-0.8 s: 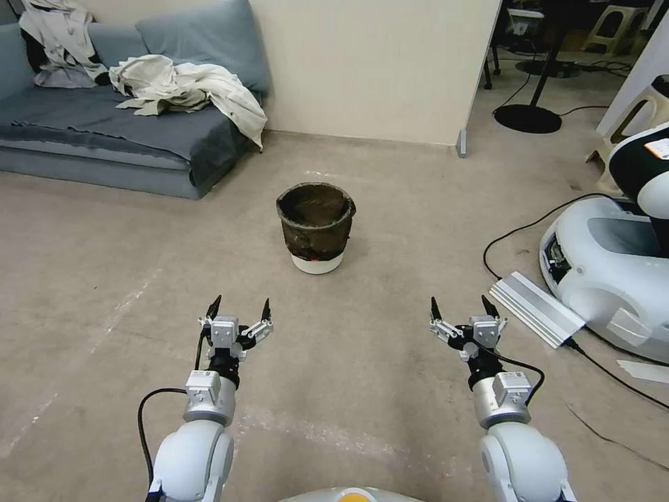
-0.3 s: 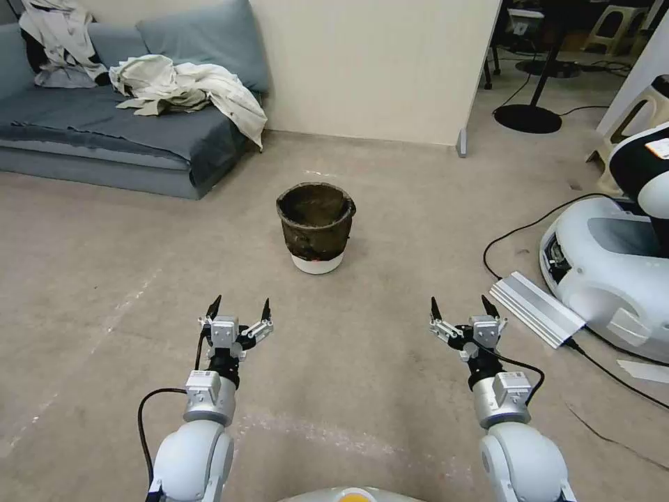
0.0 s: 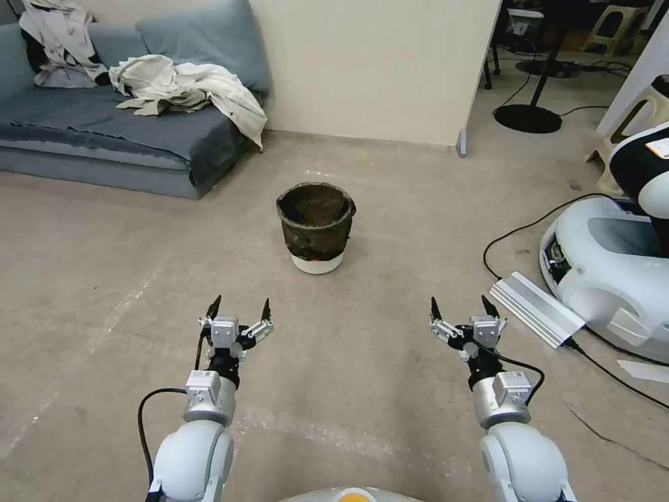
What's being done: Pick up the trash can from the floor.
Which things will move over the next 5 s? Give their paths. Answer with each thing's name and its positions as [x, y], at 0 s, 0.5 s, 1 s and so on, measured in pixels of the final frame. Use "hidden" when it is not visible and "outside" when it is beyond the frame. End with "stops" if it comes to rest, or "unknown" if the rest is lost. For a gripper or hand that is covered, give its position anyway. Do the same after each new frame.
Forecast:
trash can with black liner: [316, 227] [316, 227] [314, 236] [313, 246] [311, 255] [309, 289] [307, 310] stops
robot's left gripper: [244, 304] [230, 279] [226, 282] [224, 283] [224, 283] [224, 284] [231, 278] [266, 292] [277, 285] [261, 270] [249, 284]
robot's right gripper: [460, 301] [472, 274] [478, 272] [475, 274] [472, 274] [471, 273] [469, 271] [463, 270] stops

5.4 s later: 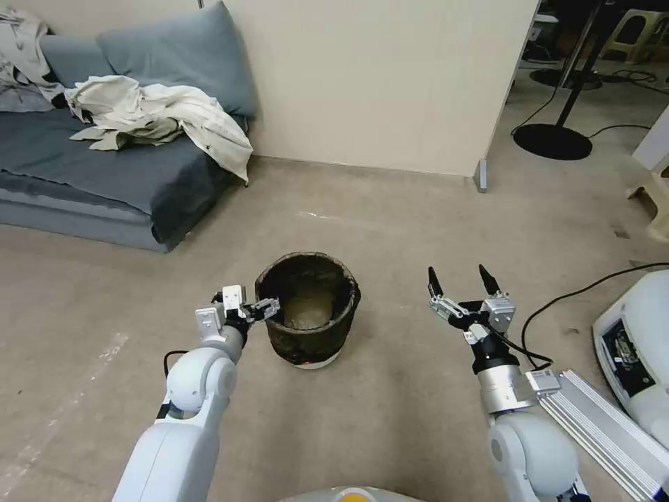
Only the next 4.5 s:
robot's left gripper: [257, 297] [263, 306] [270, 302] [271, 295] [264, 299] [260, 303] [253, 304] [249, 296] [251, 291] [246, 288]

